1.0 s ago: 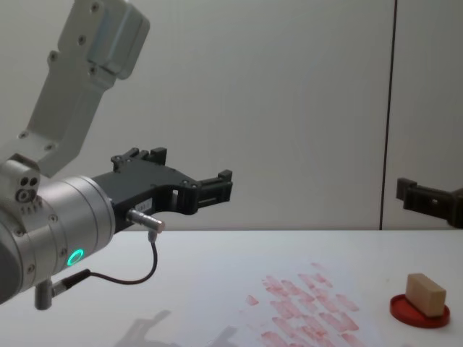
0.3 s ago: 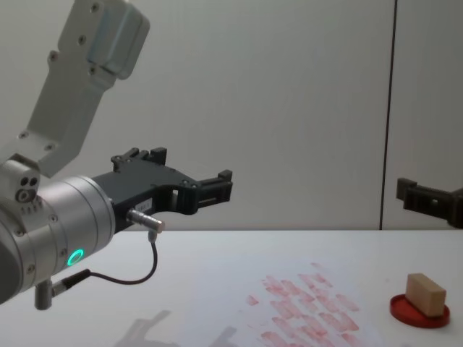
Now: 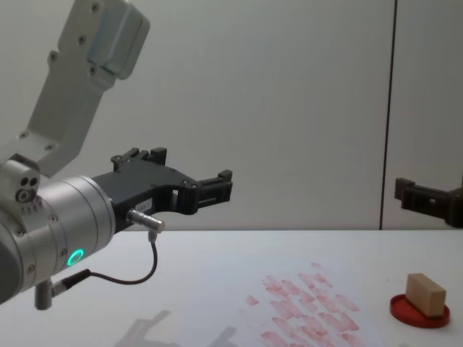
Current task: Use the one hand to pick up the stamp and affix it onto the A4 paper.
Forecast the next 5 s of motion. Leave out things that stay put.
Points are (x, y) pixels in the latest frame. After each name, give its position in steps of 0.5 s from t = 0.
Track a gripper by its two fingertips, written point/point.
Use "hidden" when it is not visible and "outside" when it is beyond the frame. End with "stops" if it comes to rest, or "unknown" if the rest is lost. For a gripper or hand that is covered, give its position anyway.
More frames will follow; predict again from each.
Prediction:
wooden block stamp: (425, 295) (425, 295) (425, 295) (425, 295) (425, 295) (415, 275) (401, 250) (371, 216) (331, 219) (304, 238) (291, 257)
right gripper: (399, 189)/(462, 175) (397, 202)/(462, 190) (410, 233)/(462, 221) (404, 263)/(462, 252) (410, 280)/(450, 275) (403, 264)/(434, 260) (393, 240)/(416, 236) (366, 207)/(384, 203) (326, 211)/(342, 207) (298, 230)/(313, 227) (285, 249)/(299, 246)

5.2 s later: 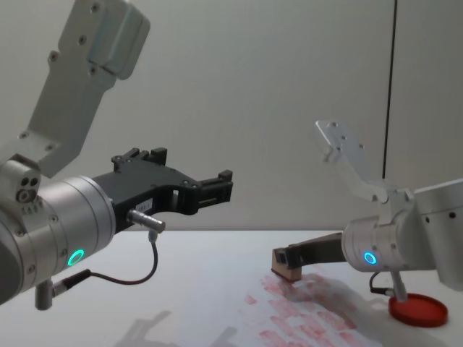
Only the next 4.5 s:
wooden block stamp: (287, 265) (285, 270) (284, 271) (285, 249) (286, 199) (319, 198) (361, 209) (398, 224) (411, 258) (424, 291)
right gripper: (279, 257)/(294, 254) (278, 262)/(292, 260) (277, 265)/(292, 262) (277, 246)/(292, 242) (278, 195)/(293, 192) (312, 193)/(328, 190) (354, 203)/(371, 200) (388, 218)/(409, 214) (396, 248)/(426, 242) (403, 278)/(442, 270)

